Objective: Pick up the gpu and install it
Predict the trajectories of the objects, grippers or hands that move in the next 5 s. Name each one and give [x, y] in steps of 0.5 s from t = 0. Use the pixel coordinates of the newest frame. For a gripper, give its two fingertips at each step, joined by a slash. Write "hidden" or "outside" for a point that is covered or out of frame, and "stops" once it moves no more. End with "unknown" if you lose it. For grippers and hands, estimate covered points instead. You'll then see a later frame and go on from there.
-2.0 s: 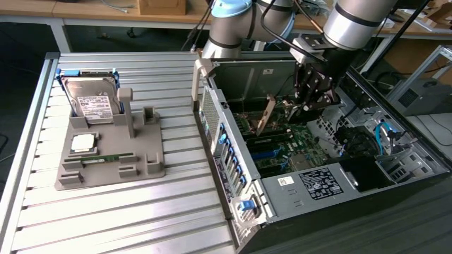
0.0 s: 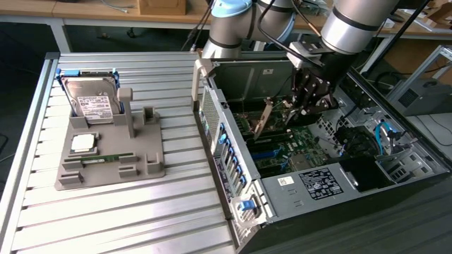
graphics card with metal bracket: [285, 123] [285, 127] [284, 130] [284, 134] [285, 135] stops
gripper: [294, 112]/[298, 118] [293, 119]/[297, 125] [293, 120]/[297, 126] [294, 122]/[298, 128] [294, 124]/[298, 130] stops

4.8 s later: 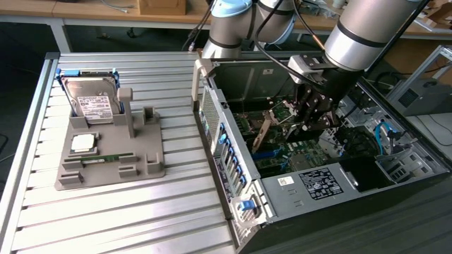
graphics card with metal bracket: [285, 138] [285, 137] [284, 135] [282, 133] [281, 131] [280, 129] stops
gripper: [296, 126]/[299, 132] [295, 126]/[299, 132] [294, 124]/[298, 130] [293, 123]/[297, 129] [292, 120]/[295, 126] [291, 119]/[294, 124] stops

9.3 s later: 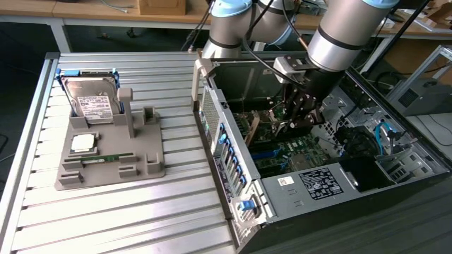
graphics card with metal bracket: [273, 134] [272, 135] [272, 135] [271, 136] [270, 136] [269, 137] [269, 138] [268, 139] [268, 140] [266, 141] [265, 143]
gripper: [284, 124]/[288, 130] [284, 125]/[287, 131] [283, 125]/[286, 131] [281, 126]/[284, 131] [280, 126]/[283, 132] [279, 126]/[281, 132] [279, 128]/[282, 134] [278, 130]/[281, 136] [278, 132]/[281, 138] [277, 133]/[280, 139] [275, 134]/[278, 141]

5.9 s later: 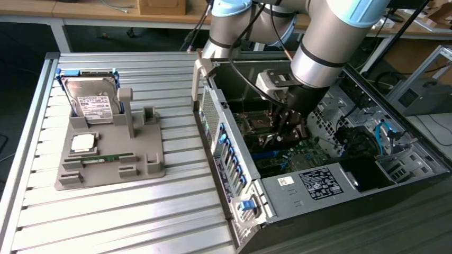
graphics card with metal bracket: [262, 145] [261, 146] [260, 148] [259, 149] [258, 149] stops
gripper: [272, 137]/[275, 143] [270, 138]/[273, 144] [269, 139]/[272, 145] [267, 141]/[270, 147] [266, 141]/[269, 148] stops

